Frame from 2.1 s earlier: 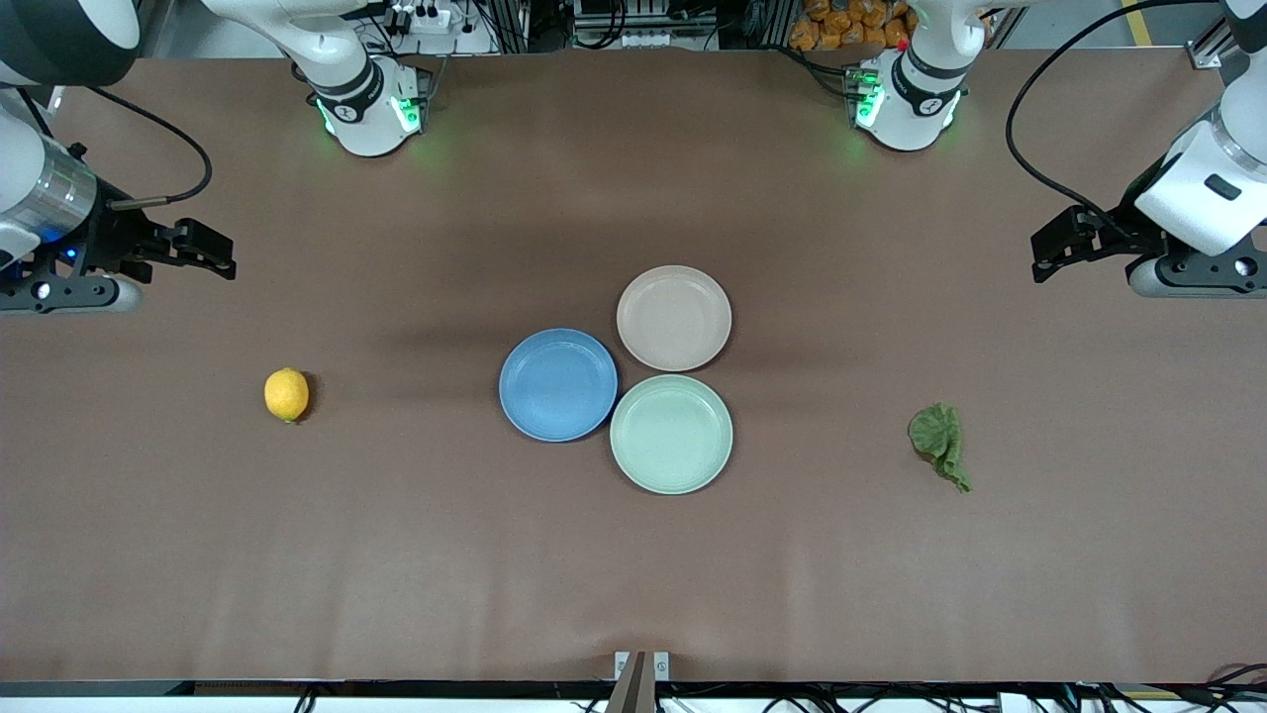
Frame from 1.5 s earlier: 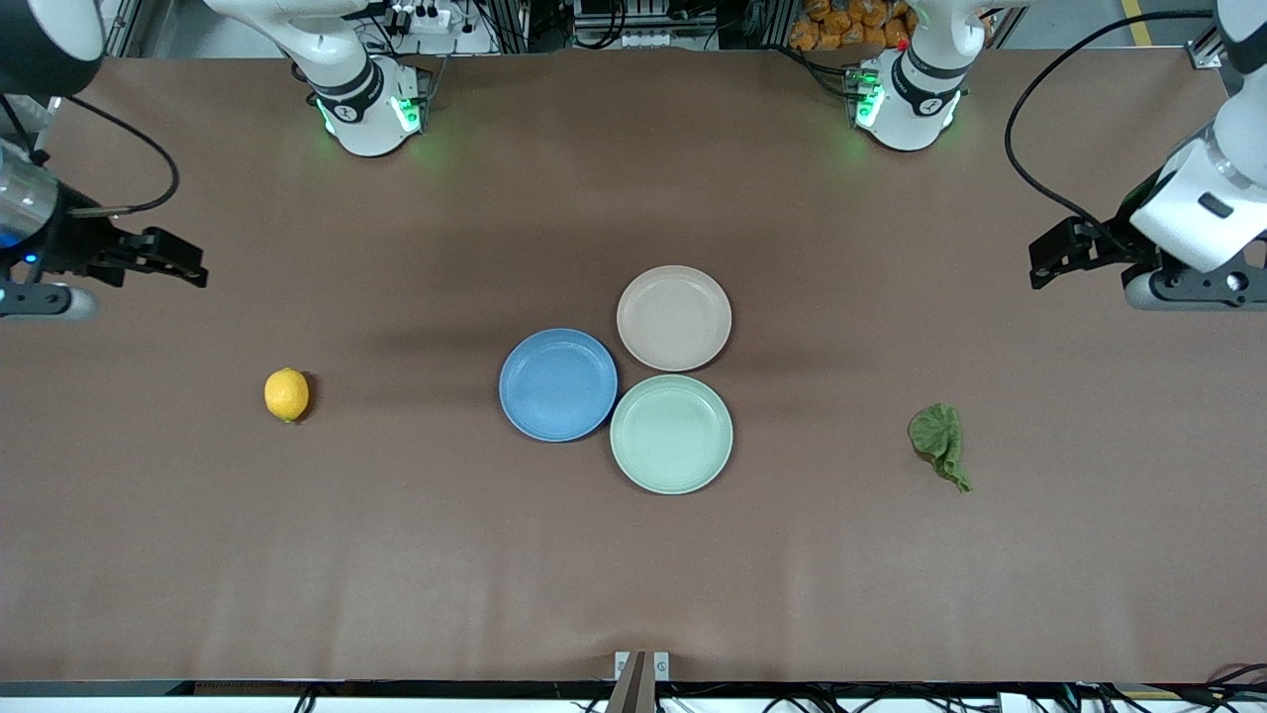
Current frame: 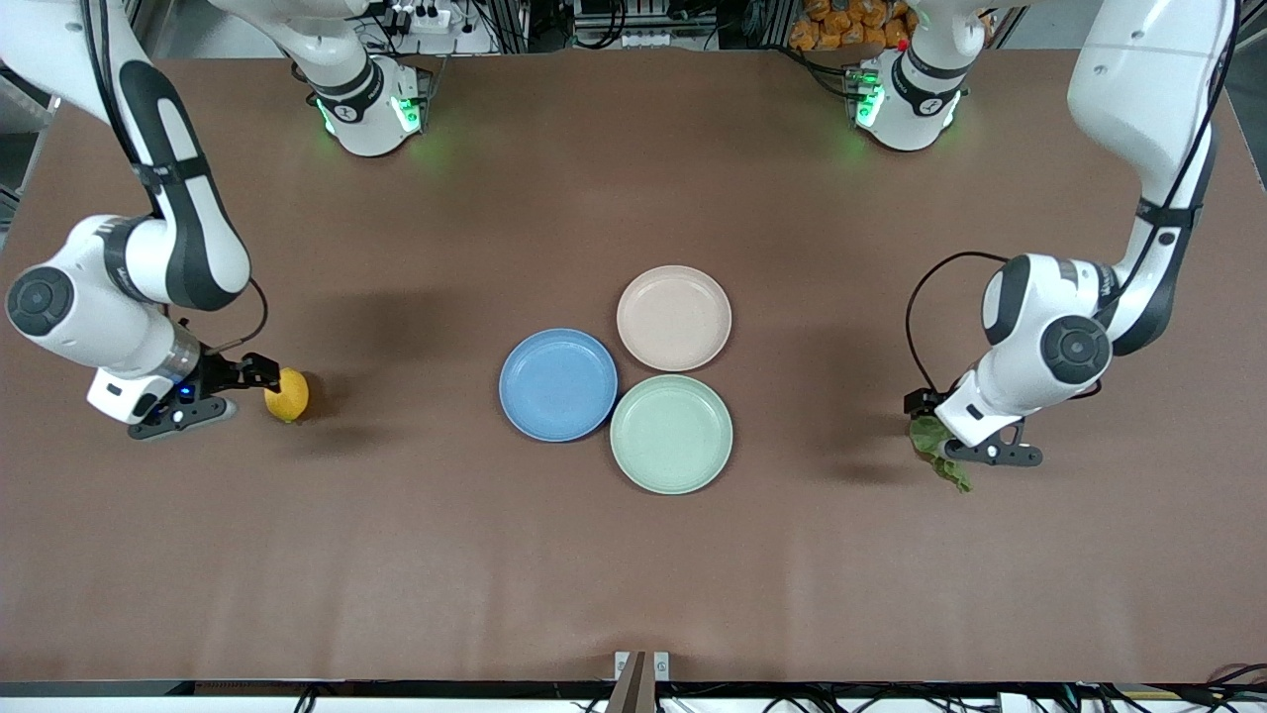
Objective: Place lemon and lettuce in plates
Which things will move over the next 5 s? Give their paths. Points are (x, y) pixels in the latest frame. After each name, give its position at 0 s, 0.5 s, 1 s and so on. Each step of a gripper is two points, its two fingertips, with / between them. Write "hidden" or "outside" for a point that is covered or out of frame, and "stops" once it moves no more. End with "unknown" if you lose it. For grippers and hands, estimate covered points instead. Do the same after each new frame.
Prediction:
yellow lemon: (287, 394) (287, 394) (287, 394) (302, 395) (317, 397) (341, 398) (428, 396) (515, 393) (559, 393) stops
green lettuce leaf: (938, 442) (938, 442) (938, 442) (908, 418) (876, 393) (839, 367) (770, 342) (702, 317) (666, 307) stops
robot's left gripper: (915, 414)/(971, 419) (921, 434)/(974, 441) (928, 442)/(955, 446) (944, 452)/(946, 453) (912, 433)/(914, 433) (837, 374)/(839, 374) (767, 329)/(768, 329) (699, 309)/(700, 308) (662, 311)/(678, 304) (669, 341)/(720, 323) (788, 356)/(853, 346)
robot's right gripper: (219, 404)/(274, 387) (242, 408)/(292, 391) (248, 410)/(295, 393) (261, 409)/(302, 394) (271, 406)/(301, 393) (330, 412)/(362, 399) (469, 397)/(505, 392) (536, 398)/(570, 397) (531, 398)/(577, 398) (488, 416)/(542, 418) (382, 425)/(439, 424)

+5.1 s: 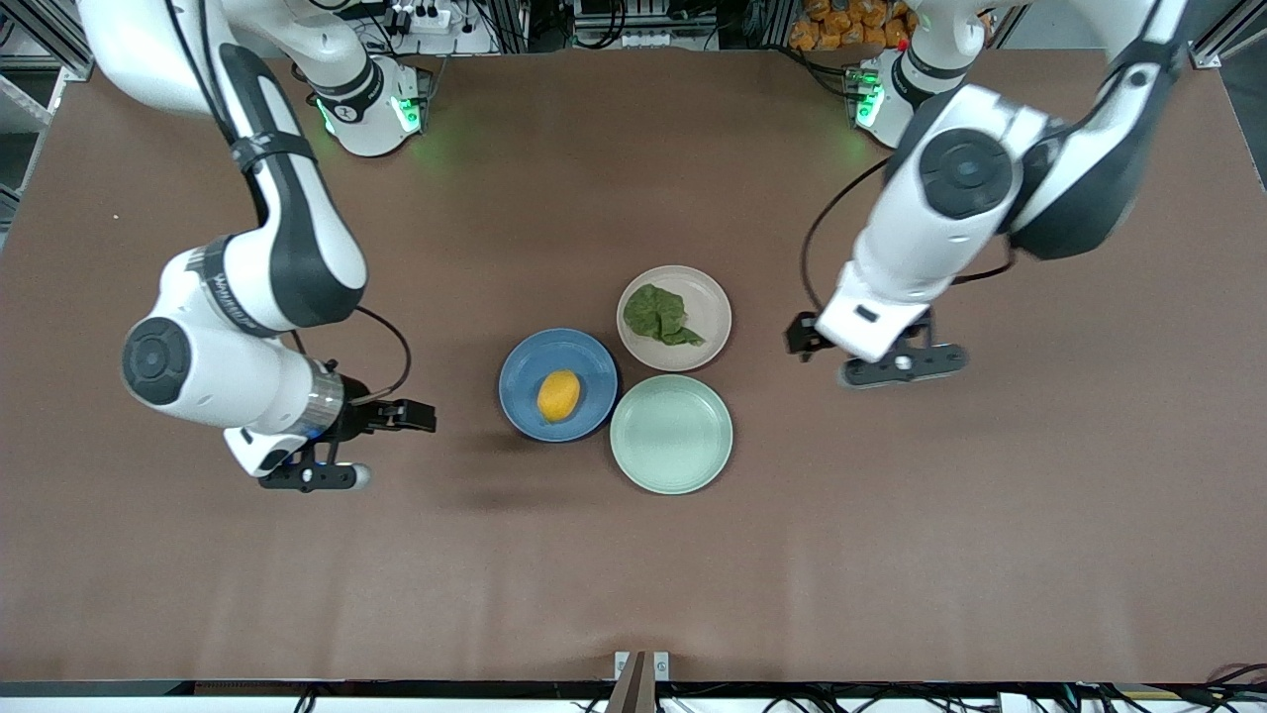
robot's left gripper: (804, 354)/(871, 344) (941, 334)/(1016, 321) (975, 318)/(1054, 306) (1034, 311)/(1120, 304) (1048, 310)/(1135, 306) (1041, 303)/(1127, 300) (1024, 293)/(1106, 292) stops
robot's right gripper: (375, 425)/(432, 424) (358, 421)/(415, 418) (288, 401)/(348, 397) (146, 363)/(220, 350) (124, 326)/(202, 313) (125, 326)/(202, 314) (126, 326)/(203, 313) (126, 326)/(203, 313) (128, 322)/(205, 309) (129, 313)/(206, 300) (118, 295)/(196, 282)

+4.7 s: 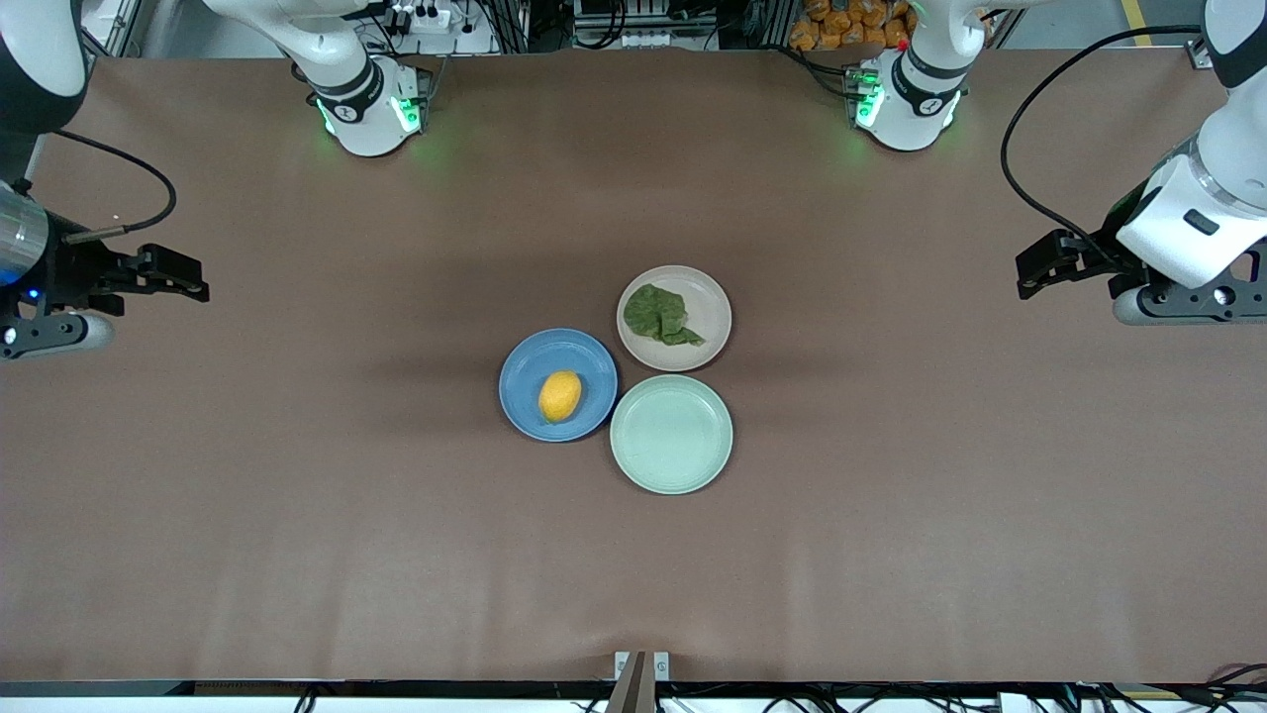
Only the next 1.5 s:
robot's right gripper: (126, 306)/(204, 293) (112, 290)/(192, 277) stops

